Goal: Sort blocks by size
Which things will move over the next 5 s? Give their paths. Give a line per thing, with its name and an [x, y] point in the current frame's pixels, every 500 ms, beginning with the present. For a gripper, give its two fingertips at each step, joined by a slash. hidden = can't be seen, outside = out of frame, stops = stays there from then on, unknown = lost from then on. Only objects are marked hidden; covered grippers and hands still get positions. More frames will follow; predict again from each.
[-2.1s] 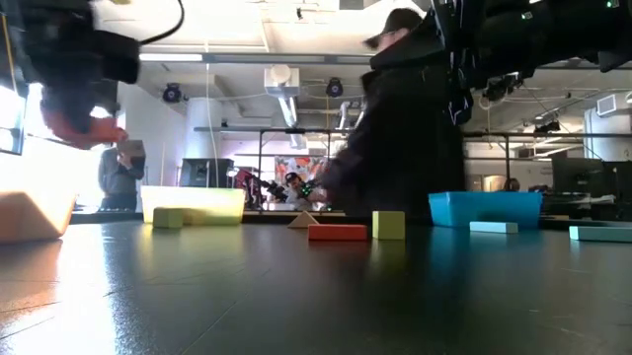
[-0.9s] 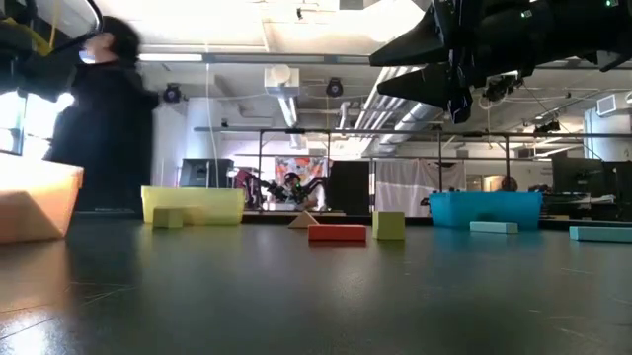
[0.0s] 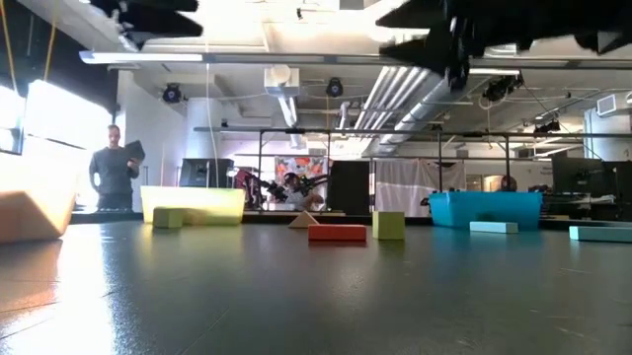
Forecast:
green cube: [168, 218] [168, 218] [168, 218] [168, 218] [168, 218] [172, 216] [230, 188] [269, 167] [299, 151] [330, 134] [371, 150]
left gripper: [197, 6]/[202, 32] [271, 38]/[267, 56] [262, 115]/[243, 117] [180, 180]/[155, 177] [171, 201]/[141, 196] [188, 223]/[157, 217] [243, 189]/[218, 193] [281, 165]/[259, 173] [311, 145]/[292, 157] [342, 126]/[324, 140] [339, 141]/[322, 160]
right gripper: [375, 23]/[379, 51] [424, 19]/[431, 24] [409, 52]/[414, 71] [399, 60]/[405, 80] [398, 58]/[404, 79] [398, 59]/[404, 79] [399, 66]/[405, 74] [384, 88]/[388, 80] [361, 117]/[364, 93] [337, 147]/[339, 105] [373, 166]/[376, 131]

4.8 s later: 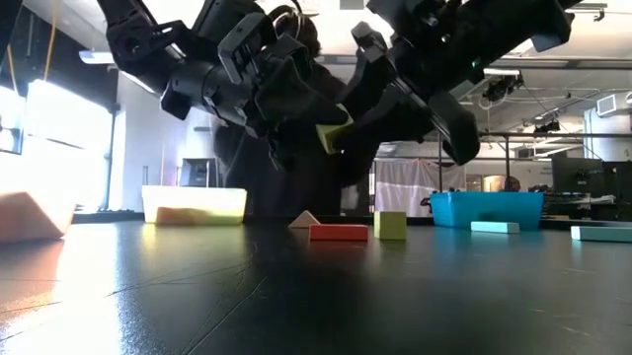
green cube: [334, 130] [414, 172] [458, 169] hidden hidden hidden hidden hidden hidden hidden hidden
long light blue block: [603, 234] [603, 234] [603, 234] [603, 234] [603, 234] [603, 234] [603, 234] [603, 234] [621, 235] [621, 236] [610, 236]
left gripper: [347, 121]/[328, 138] [330, 163]/[316, 185] [336, 173]/[328, 191] stops
right gripper: [334, 145]/[338, 106] [417, 190]/[419, 160] [457, 178]/[464, 158] [468, 178]/[465, 160] [479, 177]/[466, 163] [481, 186]/[460, 185] [452, 184]/[441, 178] [553, 234]/[549, 227] [609, 232]/[606, 223] [624, 234]/[619, 223] [612, 239]/[604, 227]

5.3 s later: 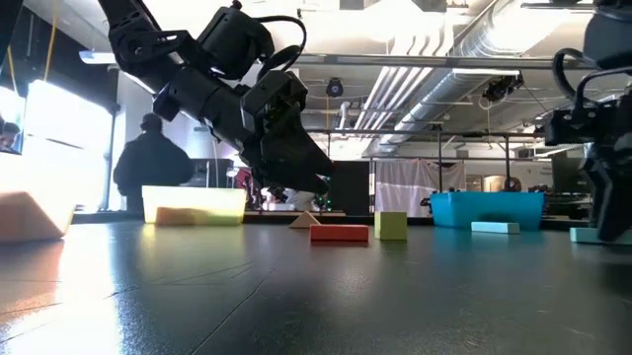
long light blue block: [603, 236] [573, 236] [543, 236] [517, 230] [499, 215] [416, 122] [367, 110] [369, 114] [363, 120] [269, 172] [192, 184]
left gripper: [336, 174]/[329, 192] [342, 165]/[336, 177] [349, 156]/[343, 162] [353, 149]/[348, 151] [355, 143]/[351, 145] [369, 114]/[363, 122] [364, 124]/[358, 136] [369, 114]/[362, 127] [366, 113]/[356, 122] [276, 173]/[267, 170] [197, 178]/[189, 178]
right gripper: [604, 242]/[594, 229] [576, 237]/[565, 226] [547, 232]/[535, 223] [528, 228]/[518, 219] [521, 224]/[519, 215] [432, 130]/[433, 123] [384, 122]/[386, 116] [387, 127]/[389, 121] [387, 131]/[389, 124] [387, 152]/[393, 156] [384, 150]/[391, 155]

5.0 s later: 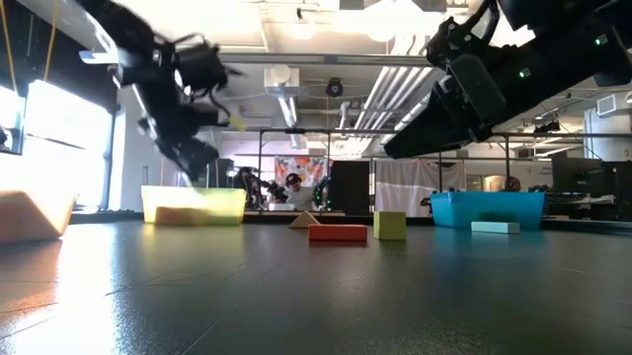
green cube: [389, 225] [389, 225] [389, 225] [389, 225] [388, 225] [390, 208] [414, 158] [455, 167] hidden hidden hidden
left gripper: [197, 178]/[189, 178] [200, 176]/[182, 178] [224, 148]/[201, 146] [273, 108]/[256, 115] [306, 120]/[290, 128] [314, 128]/[298, 136] [314, 128]/[298, 136] [314, 128]/[298, 136] [314, 127]/[298, 138] [315, 127]/[298, 140] [323, 147]/[307, 155]
right gripper: [384, 150]/[391, 155] [386, 153]/[393, 159] [388, 159]/[394, 163] [389, 186]/[395, 187] [376, 233]/[387, 226] [368, 220]/[383, 212] [398, 167]/[407, 160] [448, 175]/[449, 164] [443, 162]/[437, 151] [437, 149]/[425, 137] [431, 123]/[418, 112]

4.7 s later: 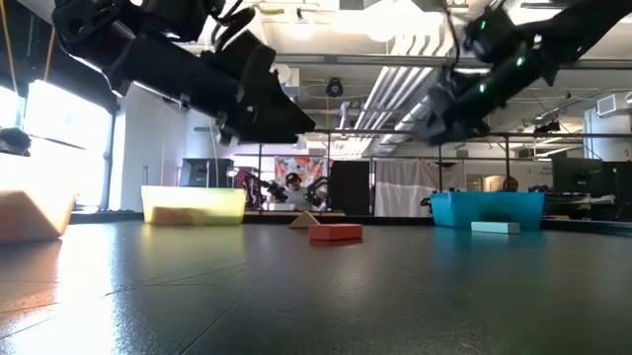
red rectangular block: [336, 232] [336, 232] [335, 232] [296, 199] [234, 143] [176, 153] [178, 168] hidden hidden hidden hidden
left gripper: [315, 126]/[298, 141] [328, 160]/[312, 164] [349, 213]/[323, 208] [313, 206]/[288, 198] [238, 150]/[224, 144] [184, 158]/[172, 154] [188, 173]/[166, 165] [203, 172]/[178, 164] [270, 142]/[258, 149] [294, 169]/[284, 174] [304, 212]/[293, 210]
right gripper: [434, 144]/[420, 132] [428, 109]/[416, 98] [427, 95]/[417, 84] [426, 100]/[416, 88] [422, 108]/[412, 98] stops

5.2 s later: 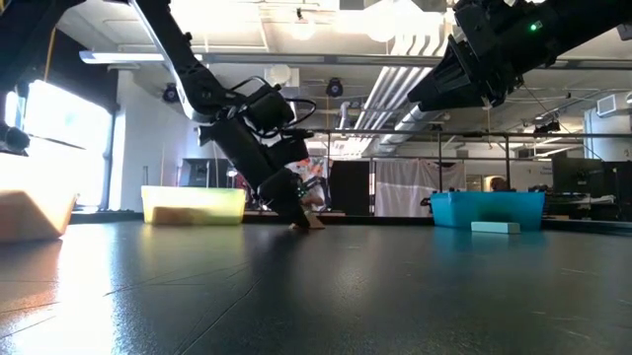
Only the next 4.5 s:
wooden triangle block: [307, 221] [316, 221] [278, 184] [136, 131] [27, 133] [12, 168] hidden hidden hidden hidden
light blue block: [495, 227] [495, 227] [495, 227] [495, 227] [495, 227] [495, 227] [495, 227] [490, 220] [478, 205] [467, 189]
left gripper: [308, 229]/[297, 224] [314, 230]/[308, 223] [271, 190]/[267, 183] [122, 131]/[128, 123] [4, 133]/[16, 122] [46, 116]/[53, 110] [135, 75]/[128, 74] [178, 75]/[173, 78] [204, 90]/[199, 93] [231, 105]/[226, 108]
right gripper: [420, 109]/[408, 98] [420, 109]/[408, 98] [420, 109]/[408, 98] [420, 109]/[408, 98] [420, 109]/[408, 98] [428, 141]/[418, 133] [453, 201]/[450, 195] [479, 226]/[479, 217] [473, 211]/[469, 203] [468, 195]/[458, 190]

